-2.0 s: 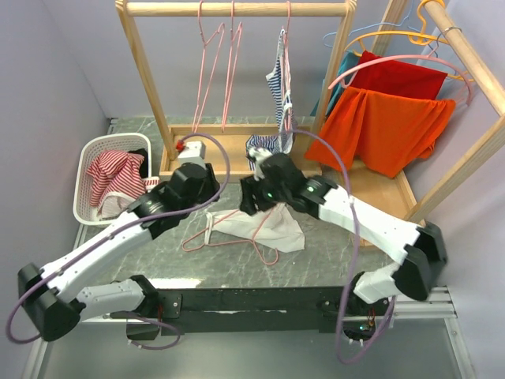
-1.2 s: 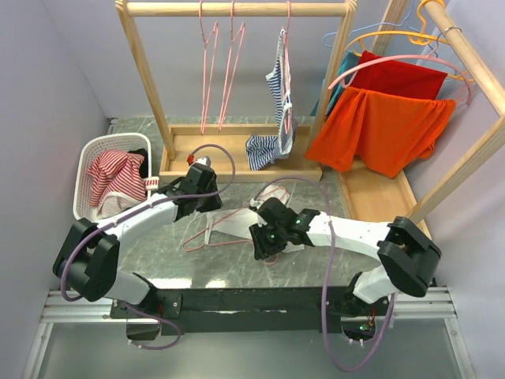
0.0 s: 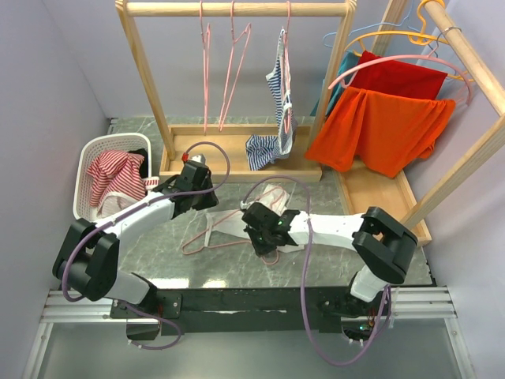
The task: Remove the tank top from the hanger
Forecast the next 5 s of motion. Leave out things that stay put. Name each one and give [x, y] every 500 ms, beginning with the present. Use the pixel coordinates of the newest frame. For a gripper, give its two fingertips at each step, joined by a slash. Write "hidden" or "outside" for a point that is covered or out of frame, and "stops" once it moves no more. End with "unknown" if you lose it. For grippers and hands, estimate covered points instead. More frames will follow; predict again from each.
pink wire hanger: [242, 230] [249, 212] [254, 214] stops
robot's left gripper: [211, 203]/[217, 201] [213, 200]/[219, 199] [219, 201]/[229, 199] [220, 206]/[220, 206] [209, 206]/[209, 206] [202, 216]/[208, 214] [217, 221]/[223, 219] [213, 224]/[218, 223] [214, 222]/[219, 221] [205, 218]/[205, 218] [170, 221]/[196, 210]
robot's right gripper: [258, 252]/[258, 252] [270, 235]/[270, 235] [276, 238]/[276, 238] [277, 239]/[277, 239] [279, 240]/[279, 240] stops

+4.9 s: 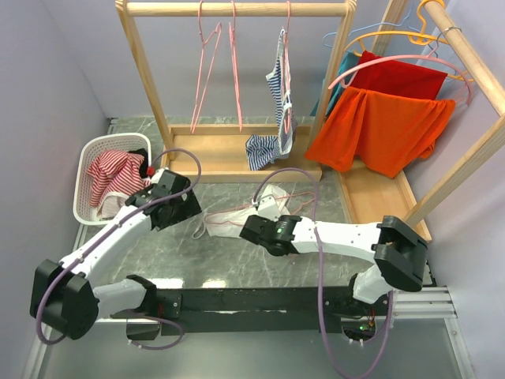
pink wire hanger: [258, 215] [252, 210] [252, 210] [256, 208] [260, 206] [263, 205] stops
robot's left gripper: [170, 222]/[196, 211] [207, 193]/[233, 197] [221, 203]/[245, 213] [231, 210]/[252, 225] [235, 211]/[254, 224] [246, 220]/[246, 220] [243, 216]/[256, 227] [245, 205]/[263, 209] [255, 205]/[258, 205] [249, 197]/[262, 195] [258, 193]/[260, 193]
robot's right gripper: [281, 240]/[281, 240] [276, 235]/[276, 235] [278, 235]/[278, 235] [280, 230]/[280, 230] [281, 229]/[281, 229] [282, 228]/[282, 228] [283, 225]/[283, 225] [282, 225]/[282, 225] [281, 224]/[281, 224] [275, 222]/[275, 222] [275, 223]/[275, 223]

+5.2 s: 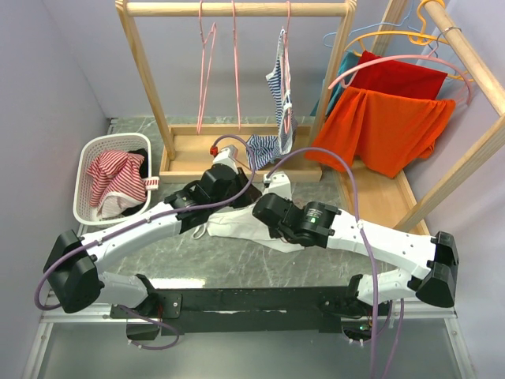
pink wire hanger: [265, 207] [263, 208] [256, 207] [250, 209] [252, 218] [253, 225] [253, 228] [252, 219] [261, 193] [269, 177] [272, 176]
robot's left gripper: [258, 193]/[260, 193] [254, 196]/[255, 196] [244, 203]/[245, 203] [240, 201]/[241, 202] [244, 218]/[245, 219] [247, 222]/[248, 224] [248, 223]/[249, 225] [229, 188]/[248, 208] [194, 177]/[221, 186] [214, 195]/[237, 197] [236, 194]/[257, 196]
robot's right gripper: [274, 223]/[274, 223] [274, 224]/[293, 218] [297, 211]/[322, 206] [297, 210]/[323, 203] [288, 181]/[311, 168] [259, 190]/[268, 178] [258, 186]/[259, 185] [263, 181]/[263, 180] [288, 159]/[288, 158] [315, 151]/[315, 151] [314, 155]/[314, 155]

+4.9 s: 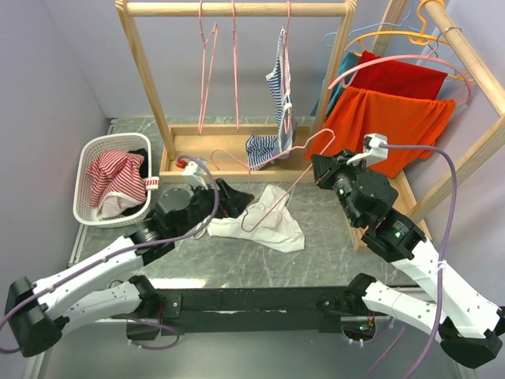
pink wire hanger: [273, 175] [268, 179] [263, 185] [256, 195] [237, 209] [234, 218] [232, 215] [234, 212] [241, 212] [260, 190] [278, 157]
robot's left gripper: [232, 194]/[252, 195] [253, 199]/[253, 199] [243, 195]/[243, 195] [238, 204]/[238, 205] [218, 210]/[218, 210] [210, 212]/[211, 213] [210, 211]/[211, 211] [211, 208]/[212, 208] [193, 191]/[218, 212] [170, 182]/[202, 192] [174, 177]/[207, 184]
robot's right gripper: [315, 154]/[315, 154] [307, 156]/[308, 156] [303, 169]/[318, 167] [305, 149]/[325, 142] [277, 182]/[292, 168] [275, 198]/[285, 183] [272, 194]/[281, 180] [266, 203]/[271, 192] [270, 206]/[270, 206] [288, 196]/[288, 196] [294, 162]/[294, 162]

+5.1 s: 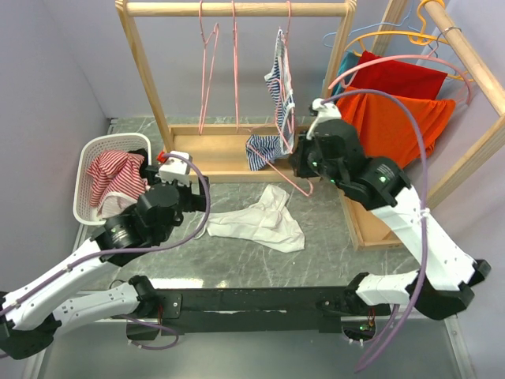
white tank top: [260, 223] [260, 223] [260, 223] [260, 223] [260, 223] [261, 223] [265, 223] [258, 219] [193, 203] [136, 186] [112, 168]
pink wire hanger: [281, 152] [274, 97] [258, 65] [257, 67] [260, 69] [257, 68] [261, 67] [256, 69] [257, 69] [254, 68] [252, 67]
robot's left gripper: [175, 178]/[208, 184] [181, 182]/[213, 184] [199, 200]/[228, 203] [207, 201]/[236, 205] [217, 208]/[244, 215] [225, 211]/[251, 217] [244, 217]/[266, 224] [248, 223]/[248, 223] [171, 180]/[172, 180] [87, 151]/[88, 151] [109, 158]/[109, 158]
robot's right gripper: [290, 159]/[290, 159] [280, 117]/[280, 117] [267, 85]/[267, 85] [262, 90]/[263, 90] [273, 102]/[305, 100] [302, 123]/[334, 120] [303, 133]/[335, 130] [310, 134]/[343, 133] [302, 137]/[335, 136] stops

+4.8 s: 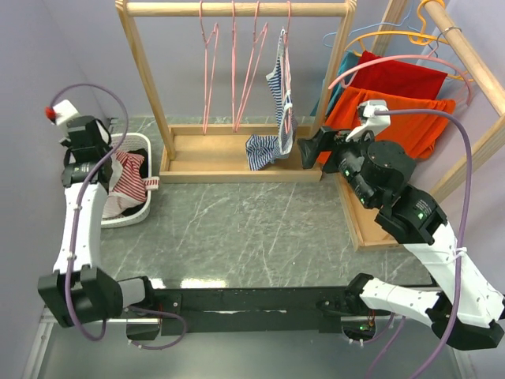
blue and white striped tank top: [275, 114] [275, 114] [275, 114] [275, 114] [275, 111] [278, 119] [284, 135] [281, 178] [284, 211] [271, 228] [271, 217]
pink wire hanger: [287, 71] [287, 71] [287, 71] [287, 71] [289, 67] [293, 80] [297, 103] [290, 155] [292, 186] [269, 214] [273, 196]
robot's left gripper: [92, 146]/[92, 145] [111, 173]/[128, 162] [100, 159]/[127, 143] [128, 163]/[153, 151] [135, 165]/[159, 155] [143, 181]/[167, 171] [154, 181]/[177, 175] [173, 184]/[194, 183] [189, 186]/[210, 188] [223, 190]/[243, 196] [201, 183]/[226, 184]
robot's right gripper: [300, 139]/[332, 137] [298, 137]/[330, 135] [283, 103]/[314, 103] [278, 102]/[290, 102] [288, 99]/[288, 99] [289, 96]/[289, 96] [310, 137]/[310, 137] [309, 204]/[309, 204] [311, 219]/[311, 219] [287, 242]/[287, 242] [294, 226]/[294, 226]

